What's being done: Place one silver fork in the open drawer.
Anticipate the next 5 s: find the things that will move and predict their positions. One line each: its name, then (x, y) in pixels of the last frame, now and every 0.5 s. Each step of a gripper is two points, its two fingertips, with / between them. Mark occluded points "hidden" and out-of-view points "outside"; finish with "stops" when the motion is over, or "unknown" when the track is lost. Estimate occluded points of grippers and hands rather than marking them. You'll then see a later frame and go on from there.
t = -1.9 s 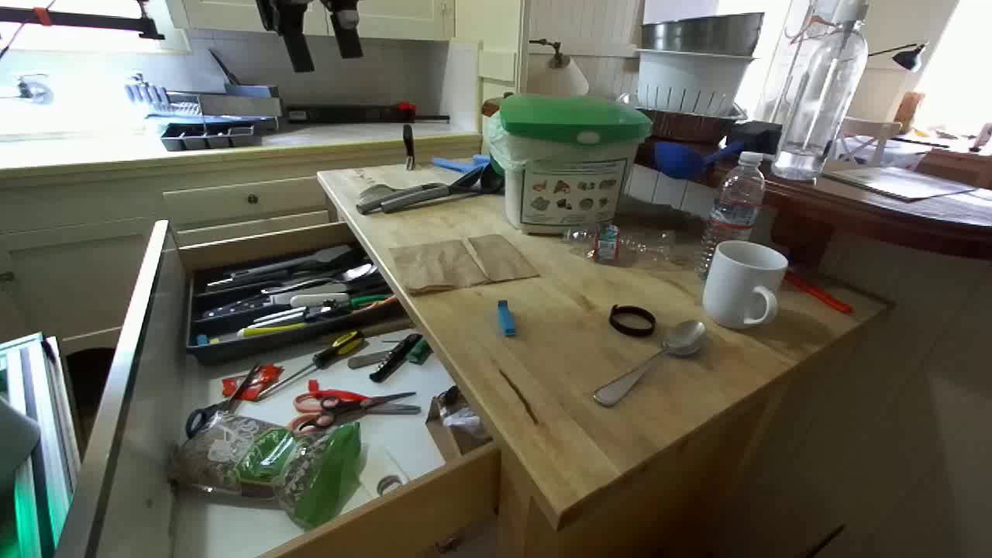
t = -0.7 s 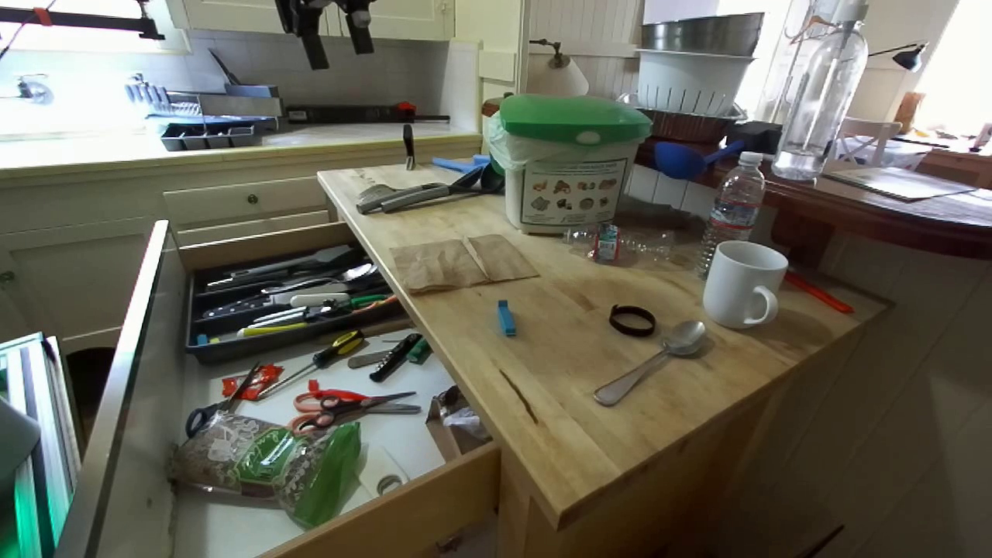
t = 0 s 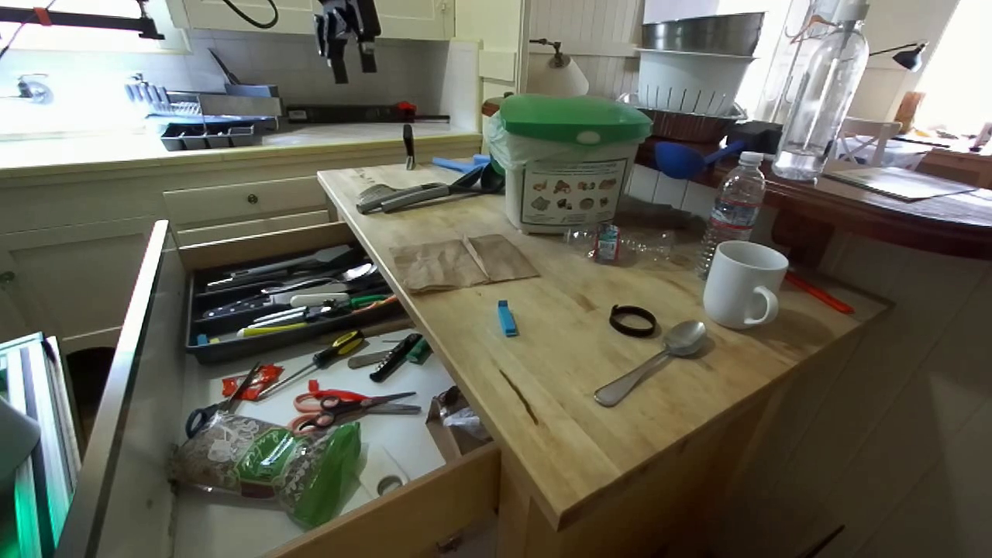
gripper: (371, 73)/(345, 84) (369, 78)/(347, 87) (362, 127)/(350, 124) (370, 153)/(359, 146) (386, 157)/(376, 148) (394, 171)/(383, 161) (399, 180)/(384, 170) (404, 180)/(389, 169) (408, 193)/(393, 181) (416, 199)/(401, 186) (409, 202)/(394, 192)

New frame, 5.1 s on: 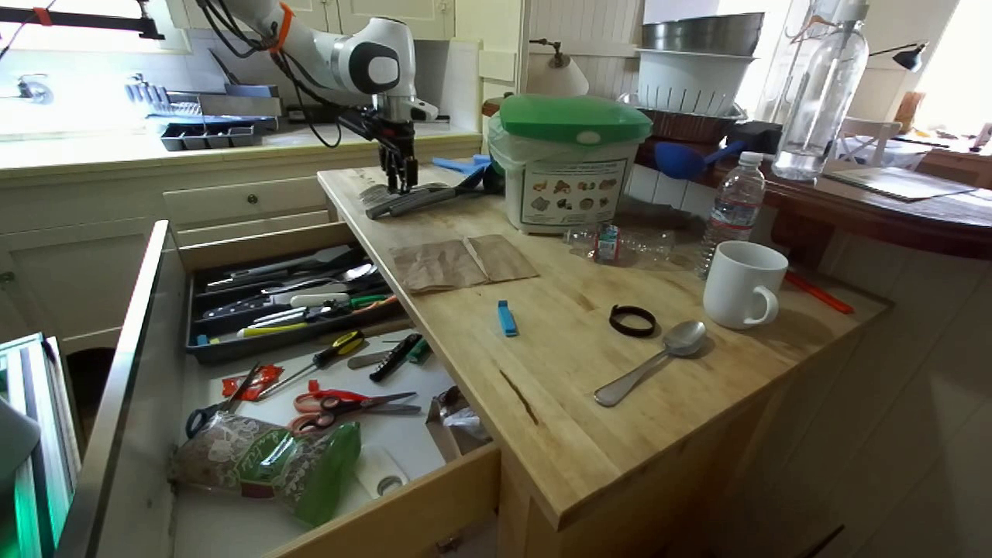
silver fork: (400, 189) (388, 184) (376, 179) (363, 174) (341, 181) (334, 181) (321, 183) (319, 182) (333, 178) (331, 186) (304, 204)
gripper: (407, 200)/(395, 192) (402, 197)/(400, 196) (391, 186)/(389, 185) (366, 179)/(364, 179) (345, 188)/(342, 188) (342, 187)/(338, 188) (326, 187)/(322, 189) (329, 181)/(326, 185) (346, 174)/(345, 178) (346, 176)/(344, 180) (304, 172)/(303, 177)

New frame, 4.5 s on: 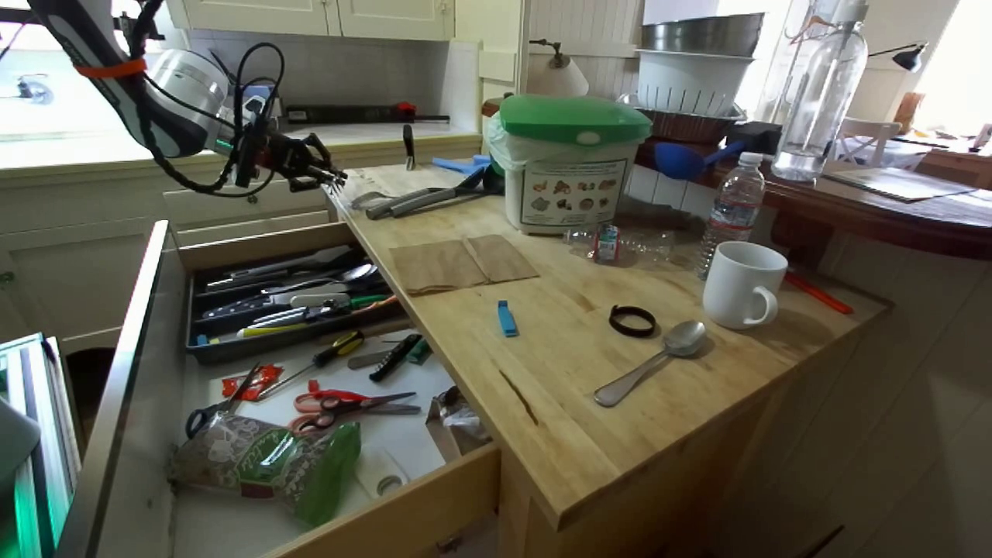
silver fork: (333, 184) (306, 203) (279, 222) (275, 243) (284, 259) (289, 269) (290, 272) (291, 275) (291, 278) stops
gripper: (346, 176)/(345, 181) (307, 172)/(305, 176) (283, 208)/(281, 211) (287, 246)/(284, 249) (296, 268)/(294, 269) (297, 276)/(295, 276) (298, 273)/(297, 272) (296, 277)/(294, 275) (297, 283)/(296, 281) (288, 285)/(283, 272) (239, 285)/(244, 266)

